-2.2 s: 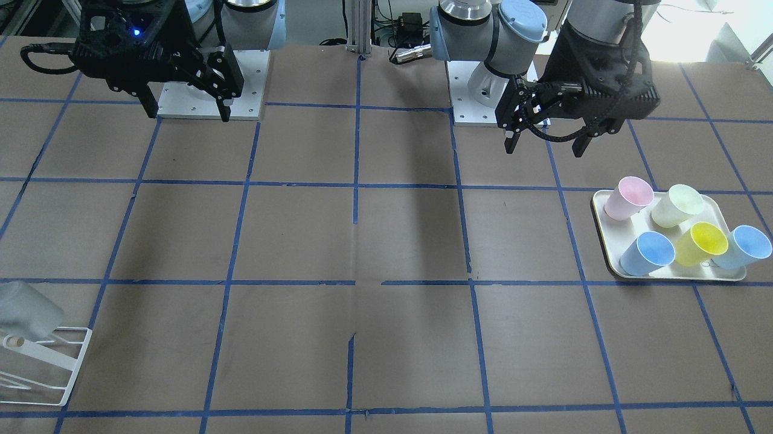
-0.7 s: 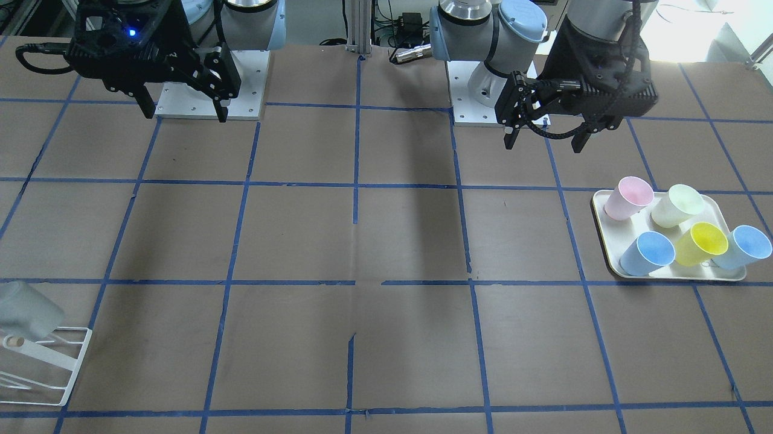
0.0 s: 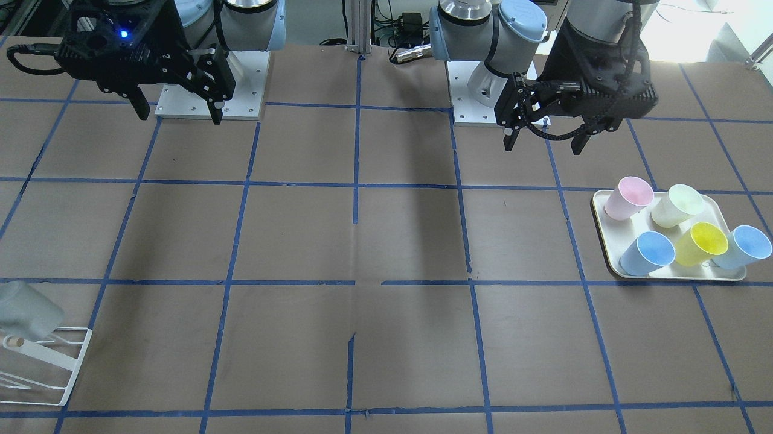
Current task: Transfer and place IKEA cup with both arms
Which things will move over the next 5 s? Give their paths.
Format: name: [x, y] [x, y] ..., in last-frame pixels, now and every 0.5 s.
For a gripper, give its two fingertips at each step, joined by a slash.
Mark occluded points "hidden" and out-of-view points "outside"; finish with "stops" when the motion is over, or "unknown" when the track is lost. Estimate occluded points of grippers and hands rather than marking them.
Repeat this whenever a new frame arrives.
robot's right gripper: [213, 120]/[148, 116] [150, 129]/[84, 122] [63, 130]/outside [6, 144]/outside outside [16, 261]/outside [31, 276]/outside [37, 286]/outside [42, 290]/outside [41, 292]/outside [38, 294]/[1, 302]

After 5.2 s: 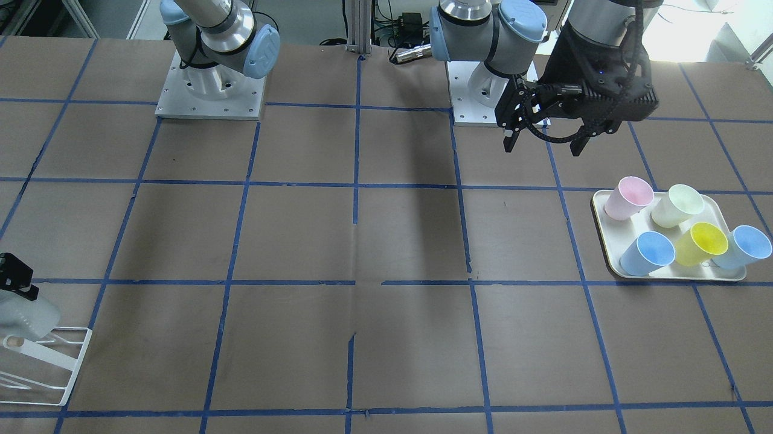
grey plastic cup: [23, 313] [16, 294] [14, 252] [14, 192] [14, 131] [53, 100] [110, 85] [165, 69] [192, 57] [218, 46] [237, 39]
robot's left gripper: [570, 157]/[509, 153] [571, 157]/[510, 153] [572, 157]/[511, 153] [565, 157]/[505, 152] [546, 156]/[489, 146] [525, 152]/[477, 134] [475, 144]/[452, 106] [412, 139]/[406, 92] [342, 115]/[342, 60] [309, 121]/[313, 65] [285, 112]/[292, 54]
robot's right gripper: [36, 294]/outside [29, 282]/outside [15, 233]/outside outside [0, 90]/outside [72, 72]/[37, 85] [135, 58]/[120, 80] [150, 39]/[154, 59] [168, 30]/[179, 50] [197, 16]/[207, 35] [220, 10]/[225, 30]

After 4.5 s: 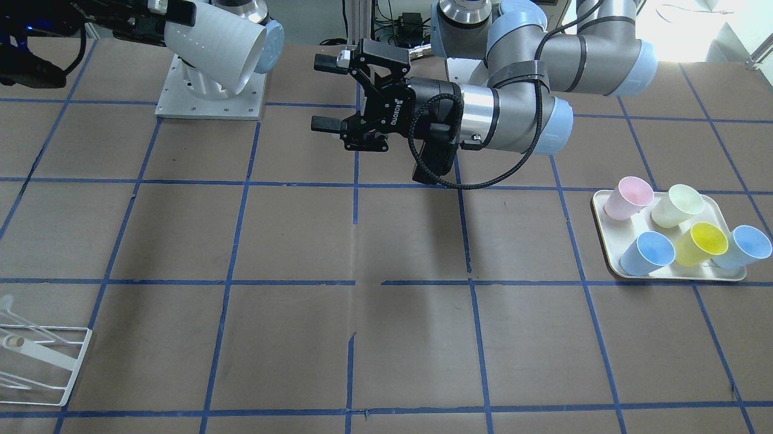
grey plastic cup: [217, 46] [236, 40] [246, 38] [254, 36] [262, 35] [262, 35] [262, 35] [262, 35] [263, 31] [265, 27] [267, 22]
robot's left gripper: [310, 120]/[314, 64] [285, 112]/[293, 54] [278, 117]/[286, 59] [274, 104]/[282, 44] [279, 91]/[288, 31] [277, 85]/[288, 28] [270, 77]/[279, 32] [264, 70]/[272, 33] [264, 52]/[265, 46] [264, 44]/[265, 41] [267, 42]/[267, 39]
robot's right gripper: [196, 16]/[206, 35] [220, 10]/[224, 30] [241, 5]/[242, 26] [247, 5]/[247, 26] [247, 5]/[246, 26] [247, 5]/[247, 26] [247, 5]/[247, 26] [247, 5]/[247, 26] [247, 5]/[246, 26] outside/[240, 28] outside/[239, 28]

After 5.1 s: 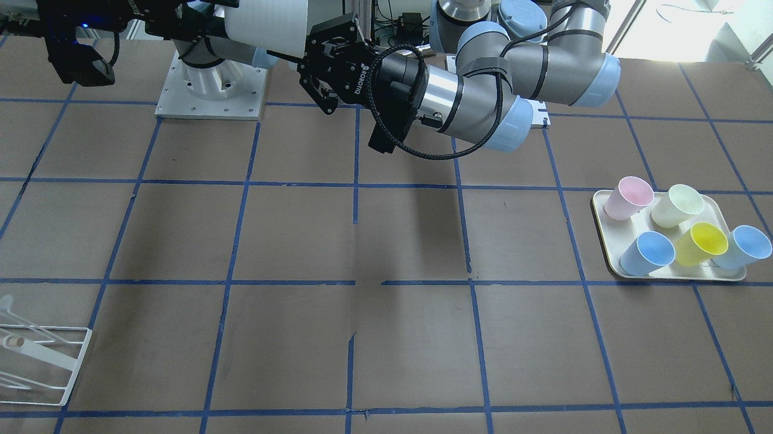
grey plastic cup: [267, 22] [301, 72] [353, 125] [453, 184] [547, 222] [622, 198] [696, 174] [744, 164] [743, 178] [737, 189] [731, 199]
robot's left gripper: [268, 45]/[269, 42] [289, 79]/[289, 76] [350, 153]/[349, 151] [447, 223]/[446, 222] [569, 232]/[567, 232] [678, 198]/[676, 198] [734, 175]/[732, 174] [768, 174]/[766, 173] [756, 192]/[754, 191] [749, 204]/[748, 203] [744, 209]/[743, 209]
robot's right gripper: outside/[239, 28] [235, 3]/[232, 37] [224, 31]/[206, 63] [194, 61]/[155, 81] [191, 99]/[133, 107] [209, 137]/[146, 136] [207, 140]/[141, 136] [196, 141]/[129, 136] stops

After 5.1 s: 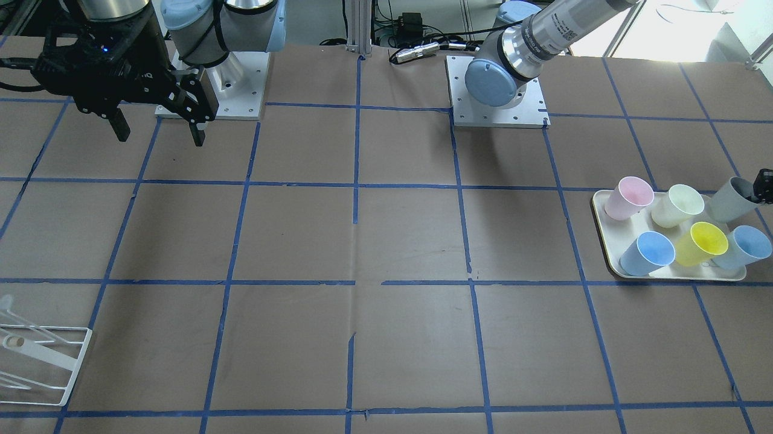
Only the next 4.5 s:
robot's left gripper: [743, 210]/[742, 209] [737, 217]/[736, 216] [740, 221]/[730, 216] [754, 219]/[735, 211] outside/[758, 196] outside/[770, 178] [772, 177]/[719, 164] [636, 166]/[575, 161] [565, 143]/[507, 137] [570, 148]/[510, 142]

